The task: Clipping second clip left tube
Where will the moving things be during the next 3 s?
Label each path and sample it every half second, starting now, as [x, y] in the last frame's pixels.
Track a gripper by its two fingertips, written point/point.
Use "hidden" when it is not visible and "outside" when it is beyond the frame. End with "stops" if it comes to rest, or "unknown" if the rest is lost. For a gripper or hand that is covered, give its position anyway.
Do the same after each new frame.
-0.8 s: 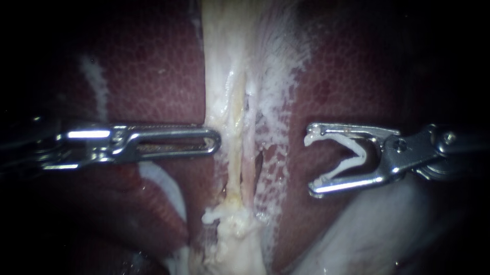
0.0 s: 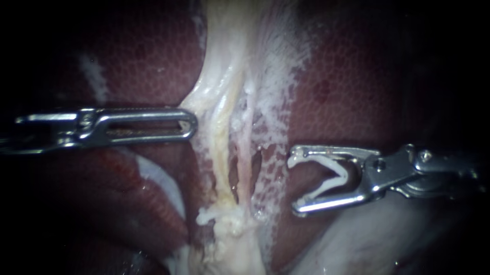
white surgical clip: [320, 177] [288, 185] [256, 193] [239, 200] [228, 204] [219, 206] [210, 208]
left gripper: [198, 122]/[197, 126] [194, 125]/[193, 128] [191, 127]/[190, 131] stops
right gripper: [290, 151]/[293, 210] [261, 162]/[260, 215] [231, 172]/[227, 220] [221, 179]/[211, 226] [211, 186]/[202, 226] [197, 194]/[193, 223] [182, 202]/[184, 220]

